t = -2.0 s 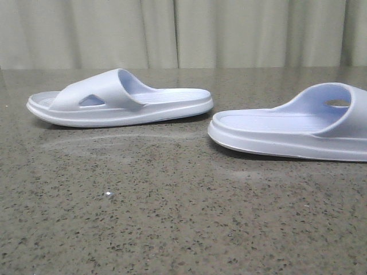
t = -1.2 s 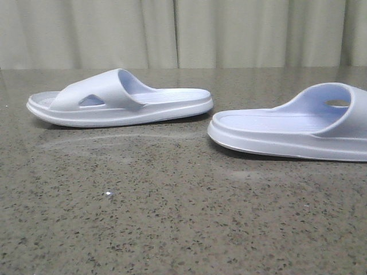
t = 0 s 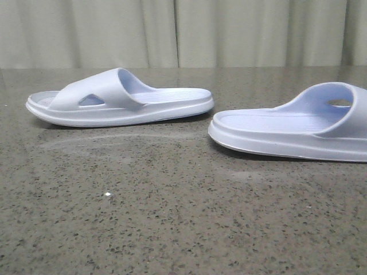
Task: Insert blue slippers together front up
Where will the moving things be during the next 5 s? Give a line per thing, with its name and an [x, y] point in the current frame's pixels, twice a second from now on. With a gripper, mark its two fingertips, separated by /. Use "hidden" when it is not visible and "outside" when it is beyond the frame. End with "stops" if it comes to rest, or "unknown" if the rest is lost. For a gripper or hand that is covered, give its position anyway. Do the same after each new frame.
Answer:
pale blue slipper: [119, 101] [119, 101] [119, 101] [119, 101] [119, 101] [119, 101] [119, 101] [120, 101] [103, 91] [79, 40] [65, 62]
pale blue slipper: [318, 127] [318, 127] [318, 127] [318, 127] [317, 126] [311, 125] [309, 125] [309, 125] [301, 120] [274, 30] [283, 6]
left gripper: outside outside outside outside outside [9, 64]/[0, 97] [43, 80]/[19, 110] [58, 93]/[35, 110] [38, 75]/[17, 85] outside outside

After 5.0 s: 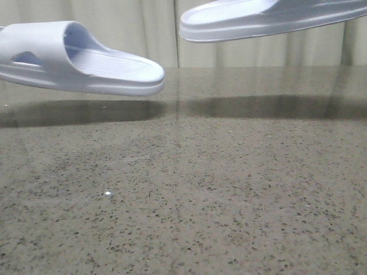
pale blue slipper: [65, 62] [81, 35] [111, 49] [114, 64] [122, 49] [117, 74] [120, 101] stops
pale blue slipper: [283, 6] [256, 14] [211, 30] [183, 62] [204, 40] [187, 76] [175, 67] [178, 71] [180, 74] stops
left gripper: outside [2, 16]/[0, 27] [41, 15]/[17, 27] [58, 17]/[36, 29] [52, 13]/[28, 26] [57, 41]/[34, 49] [67, 53]/[37, 70] outside outside outside outside
right gripper: outside outside [291, 18]/[307, 29] [250, 65]/[265, 74] [259, 27]/[276, 61] [304, 9]/[313, 37] [303, 10]/[312, 38] outside outside outside outside

